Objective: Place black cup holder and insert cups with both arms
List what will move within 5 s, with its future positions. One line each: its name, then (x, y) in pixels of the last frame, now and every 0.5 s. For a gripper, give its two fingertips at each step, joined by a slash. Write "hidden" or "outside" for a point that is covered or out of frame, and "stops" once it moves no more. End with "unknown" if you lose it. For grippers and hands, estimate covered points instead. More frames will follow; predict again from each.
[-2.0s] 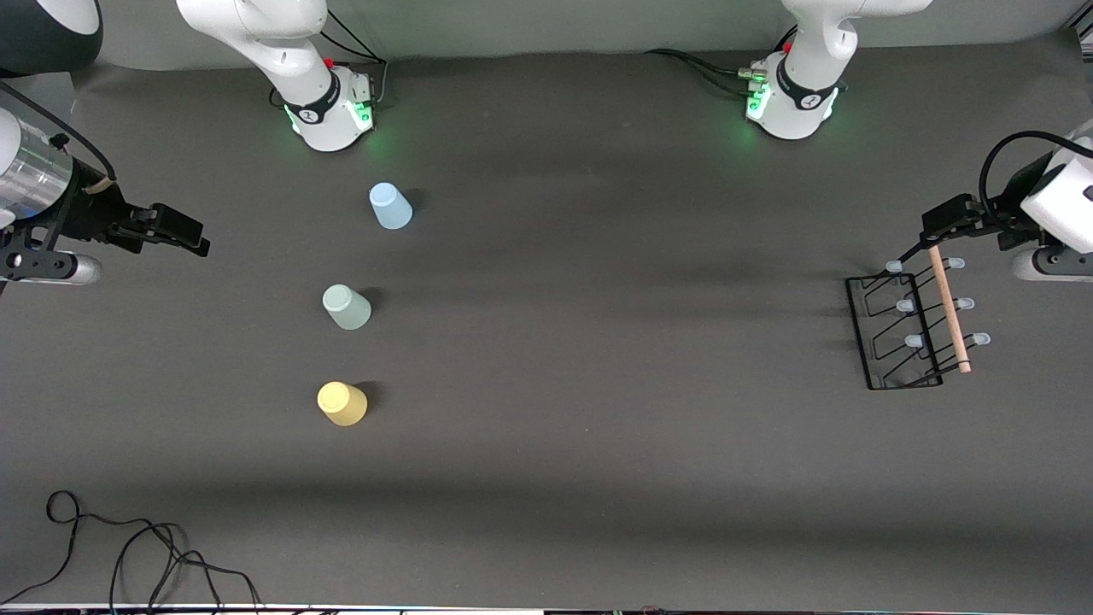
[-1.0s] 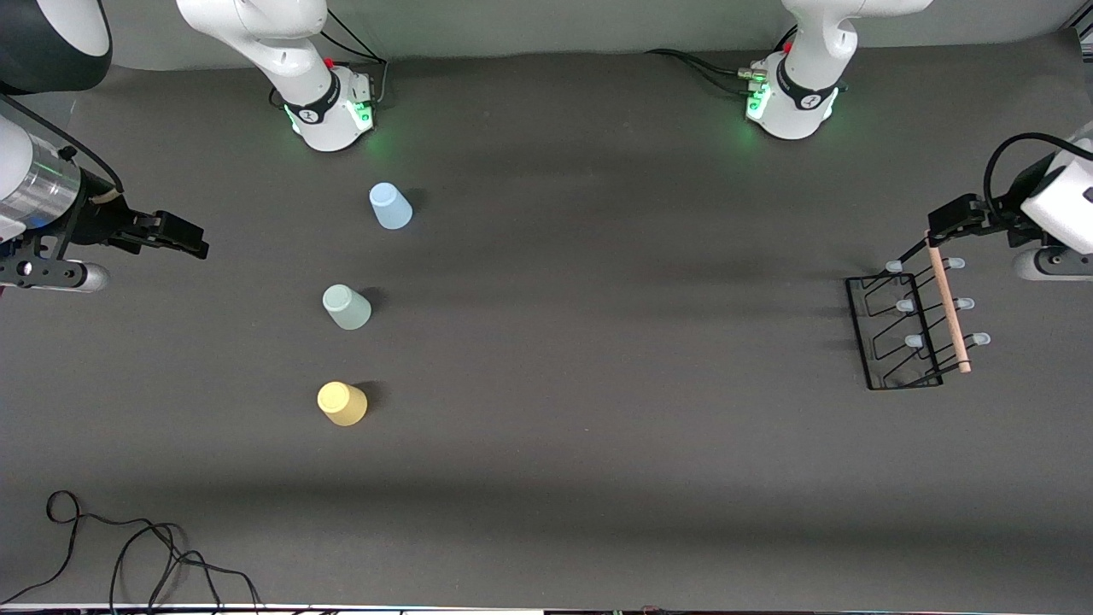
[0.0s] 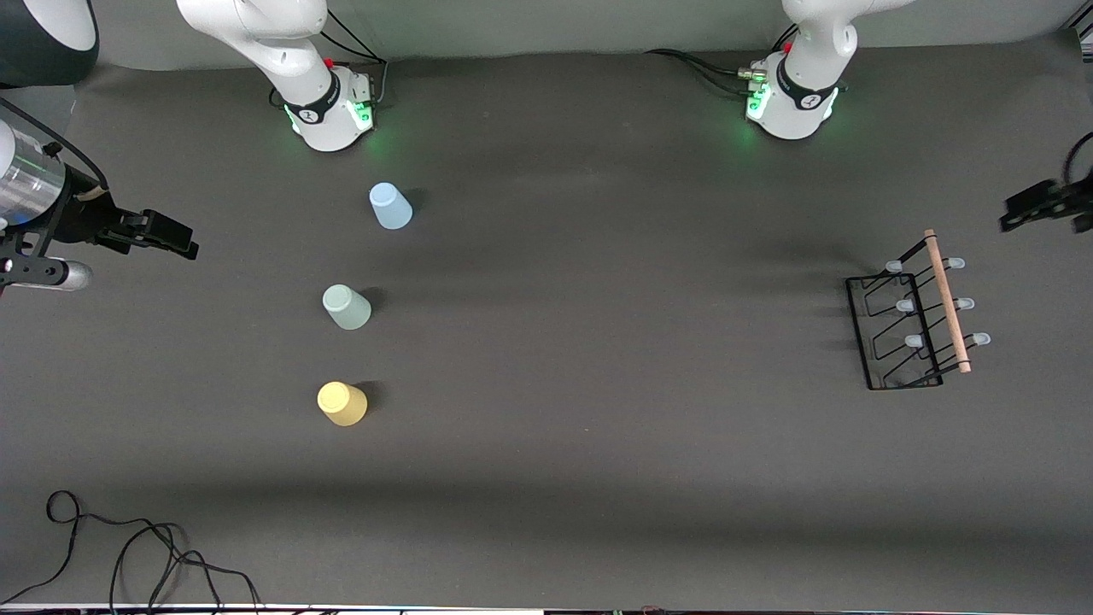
black wire cup holder with wooden handle: (912, 319) (912, 319) (913, 319) (934, 316) (954, 312) (954, 310) (780, 312) (608, 310) (537, 302) (524, 301) (523, 306)
robot's left gripper: (1002, 229)/(1070, 229) (934, 278)/(990, 279) (924, 296)/(971, 297) (943, 300)/(952, 301) (994, 287)/(1005, 287) (995, 285)/(1007, 287) (800, 290)/(811, 290) (591, 269)/(601, 268) (517, 263)/(526, 263) (511, 274)/(519, 273) (503, 281)/(524, 279)
robot's right gripper: (132, 248)/(193, 253) (127, 248)/(189, 254) (123, 248)/(185, 254) (126, 248)/(188, 254) (133, 253)/(195, 258) (129, 256)/(192, 261) (153, 260)/(215, 263) (234, 277)/(288, 277) (282, 278)/(330, 277) (305, 294)/(349, 294) (329, 305)/(362, 306)

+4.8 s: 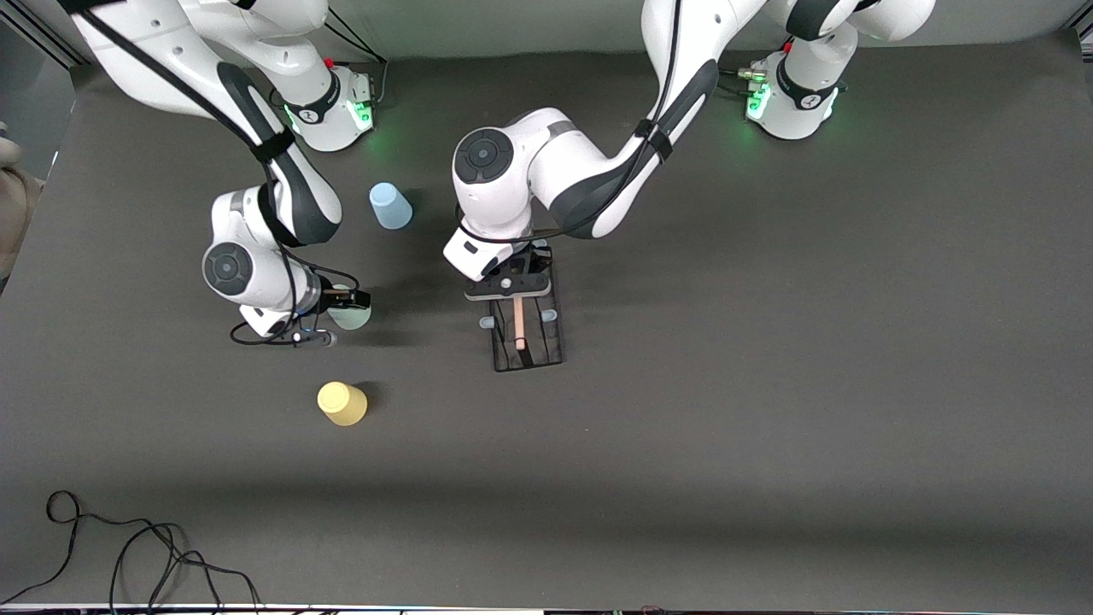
pale green cup: (348, 307) (345, 307) (401, 269) (454, 233) (475, 237) (483, 257) stops
robot's left gripper: (510, 280)/(520, 279) (502, 269)/(552, 265) (656, 258)/(721, 260) (868, 248)/(936, 255) (917, 241)/(989, 246) (931, 237)/(1004, 240) stops
robot's right gripper: (322, 304)/(363, 305) (326, 303)/(357, 304) (350, 269)/(384, 271) (436, 218)/(472, 221) (452, 226)/(488, 231) (460, 242)/(496, 247) (410, 261)/(460, 268) (323, 352)/(372, 354) (287, 387)/(334, 389) (304, 394)/(349, 396) (314, 402)/(348, 403)

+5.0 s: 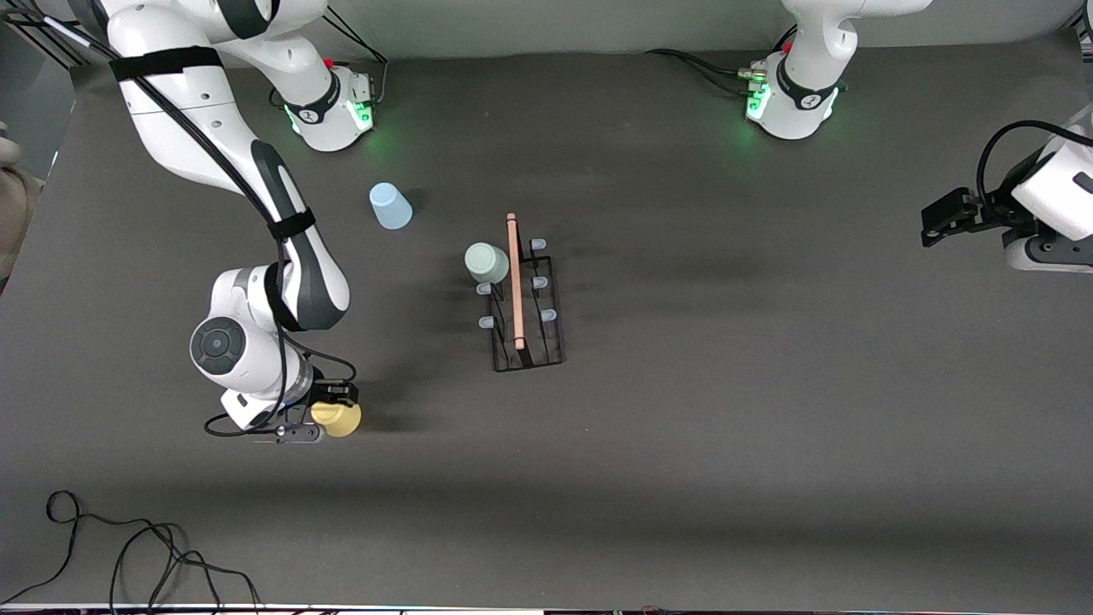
yellow cup: (336, 413) (363, 407) (448, 348) (483, 315) (488, 331) stops
robot's right gripper: (315, 402)/(348, 403) (341, 395)/(373, 399) (431, 324)/(465, 331) (465, 292)/(499, 302) (468, 310)/(501, 320) (451, 316)/(499, 332) (379, 333)/(431, 349) (282, 330)/(337, 341) (229, 300)/(287, 310) (141, 208)/(206, 217) (108, 187)/(169, 194)

